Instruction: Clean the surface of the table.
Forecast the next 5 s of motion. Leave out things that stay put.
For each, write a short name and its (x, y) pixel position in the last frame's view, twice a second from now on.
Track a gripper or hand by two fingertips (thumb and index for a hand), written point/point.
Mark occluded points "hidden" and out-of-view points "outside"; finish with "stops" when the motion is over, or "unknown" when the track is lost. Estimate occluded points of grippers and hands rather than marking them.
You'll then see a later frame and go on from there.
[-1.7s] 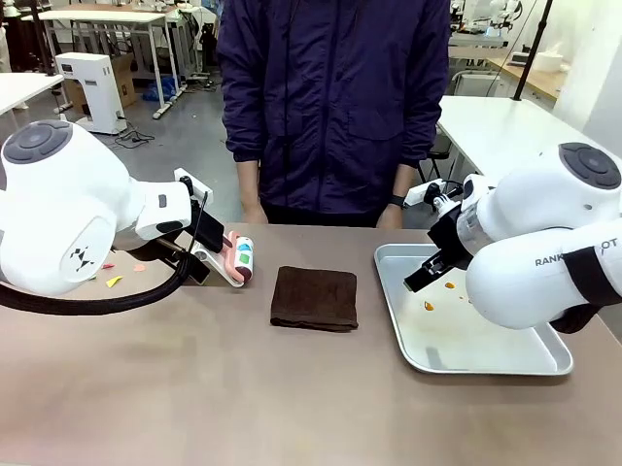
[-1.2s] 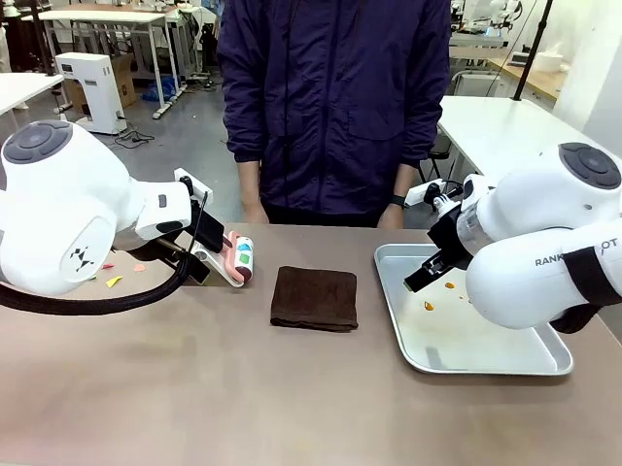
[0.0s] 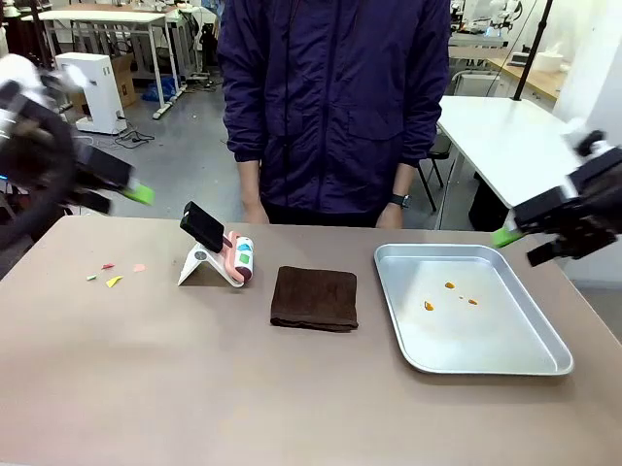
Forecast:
robot's left gripper: (157, 207)/(121, 215) outside (4, 187)/(2, 227) outside outside (76, 149)/(65, 187) (143, 166)/(116, 193) (178, 182)/(148, 204) (191, 204)/(161, 224) (192, 205)/(161, 225) (195, 213)/(165, 235)
robot's right gripper: (523, 262)/(489, 244) (614, 265)/(610, 222) outside outside outside (574, 256)/(562, 226) (430, 249)/(401, 221) (366, 278)/(331, 255) (357, 305)/(321, 286) (359, 306)/(322, 287) (365, 300)/(326, 284)

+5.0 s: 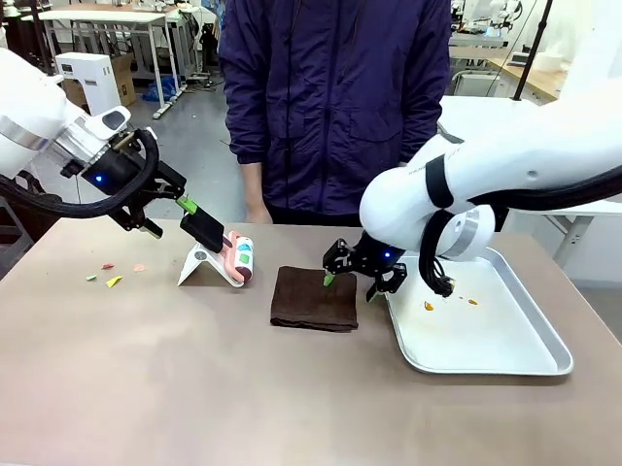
pink lint roller with black handle: (221, 244) (221, 244) (221, 244) (221, 244) (221, 244) (222, 243) (218, 235) (208, 217) (164, 207) (69, 209) (10, 214)
brown cloth: (314, 299) (314, 299) (314, 299) (313, 299) (311, 299) (310, 299) (316, 299) (330, 298) (374, 286) (461, 259) (533, 257)
robot's left gripper: (195, 213)/(165, 235) (205, 203)/(177, 227) (212, 209)/(183, 232) (204, 225)/(203, 226) (205, 223)/(201, 226) (208, 221)/(201, 227) (208, 219)/(201, 225) (205, 198)/(200, 205) (141, 179)/(140, 189) (6, 174)/(12, 188) outside
robot's right gripper: (365, 300)/(326, 284) (352, 297)/(313, 285) (354, 300)/(315, 290) (350, 302)/(318, 295) (336, 301)/(323, 298) (330, 298)/(326, 297) (327, 298)/(324, 296) (324, 270)/(322, 267) (363, 283)/(362, 279) (449, 228)/(450, 223) (565, 243)/(567, 239)

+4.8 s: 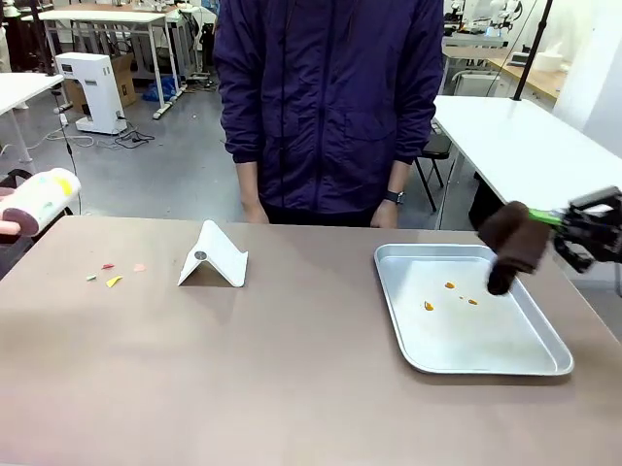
pink lint roller with black handle: (12, 210) (8, 220) stops
brown cloth: (513, 243) (562, 279) (581, 295) (580, 295) (580, 295) (580, 295) (580, 295) (555, 292) (516, 288) (501, 292) (489, 293)
hand on the right: (372, 230)/(381, 242) (371, 229)/(380, 240) (370, 229)/(380, 240) (373, 228)/(382, 237) (381, 219)/(396, 230) (393, 205)/(417, 221) (404, 191)/(438, 212) (404, 188)/(439, 211) (402, 188)/(437, 211) (396, 187)/(424, 208) (384, 185)/(396, 200)
robot's right gripper: (528, 222)/(530, 217) (606, 269)/(608, 265) (607, 273)/(610, 268) (607, 273)/(610, 268) (607, 273)/(610, 268) (607, 273)/(610, 268) (607, 273)/(610, 268) (576, 271)/(578, 266) (522, 266)/(521, 263) (504, 270)/(504, 270) (495, 263)/(493, 261)

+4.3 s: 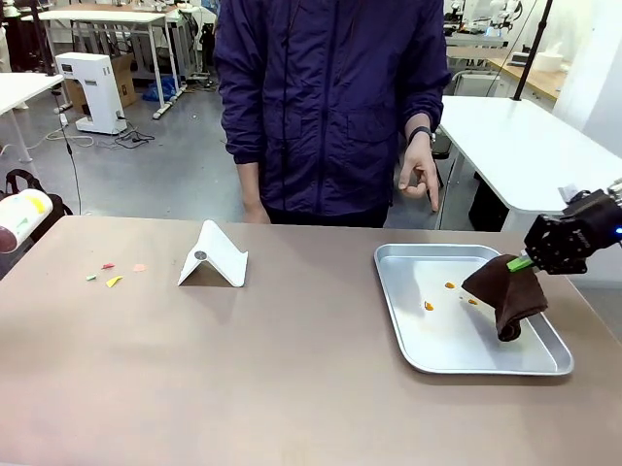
brown cloth: (506, 292) (494, 293) (481, 293) (468, 292) (450, 305) (452, 311) (454, 291) (456, 271) (459, 251) (505, 234) (552, 216)
hand on the left: (269, 231)/(259, 243) (261, 231)/(252, 243) (254, 230)/(245, 243) (242, 231)/(234, 244) (232, 235)/(225, 248) (235, 242)/(228, 254) (247, 239)/(239, 251) (259, 235)/(250, 247) (270, 232)/(260, 244) stops
hand on the right: (400, 188)/(435, 211) (389, 186)/(407, 203) (377, 183)/(379, 196) (367, 217)/(372, 227) (365, 224)/(369, 234) (375, 232)/(380, 243) (378, 232)/(384, 243) (380, 232)/(388, 243) stops
robot's right gripper: (512, 273)/(510, 270) (499, 262)/(497, 260) (473, 277)/(470, 276) (445, 286)/(443, 284) (427, 303)/(425, 302) (432, 315)/(430, 314) (451, 302)/(449, 301) (457, 283)/(456, 281) (471, 238)/(471, 235) (515, 202)/(517, 198) (599, 168)/(603, 164)

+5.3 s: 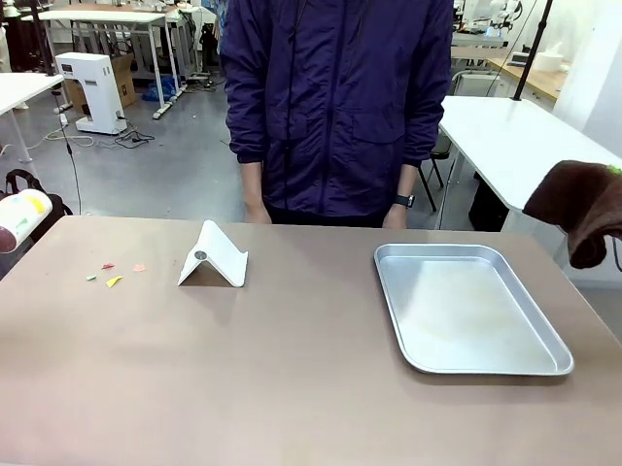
pink lint roller with black handle: (9, 222) (9, 222) (9, 222) (9, 222) (10, 224) (23, 239) (33, 251) (40, 263) (56, 265) (76, 261) (97, 256)
robot's left gripper: outside outside outside outside outside outside outside (1, 256)/outside (13, 255)/(9, 265) (41, 251)/(36, 260) (70, 246)/(64, 254)

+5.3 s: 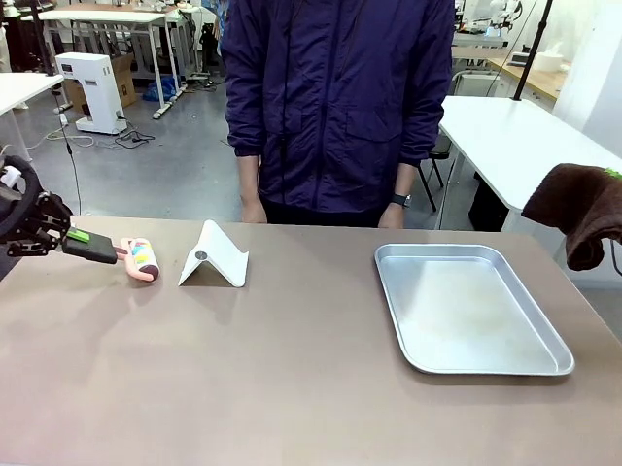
pink lint roller with black handle: (112, 253) (108, 243) (53, 200) (12, 283) (10, 289) (10, 289) (49, 263) (98, 230) (148, 197) (184, 203) (206, 206)
brown cloth: (578, 209) (578, 209) (578, 209) (578, 209) (578, 209) (578, 209) (518, 210) (443, 212) (368, 215) (346, 260) (332, 287)
red paper scrap: (138, 245) (143, 230) (101, 176) (38, 249) (34, 256) (34, 256) (84, 240) (146, 219) (208, 198) (226, 207) (237, 212)
yellow paper scrap: (141, 258) (145, 245) (98, 198) (22, 282) (18, 288) (18, 288) (70, 268) (134, 243) (198, 218) (222, 225) (236, 229)
robot's left gripper: (86, 242)/(80, 250) (89, 236)/(85, 245) outside/(1, 213) outside outside outside outside outside (122, 165)/(116, 177) (178, 173)/(168, 179) (202, 185)/(192, 190)
robot's right gripper: (606, 178)/(610, 173) (606, 178)/(610, 173) (606, 178)/(610, 173) (606, 178)/(610, 173) (606, 178)/(610, 173) (606, 178)/(610, 173) (606, 178)/(610, 173) (519, 171)/(522, 166) (365, 195)/(365, 191) (324, 257)/(323, 254) (353, 278)/(350, 276)

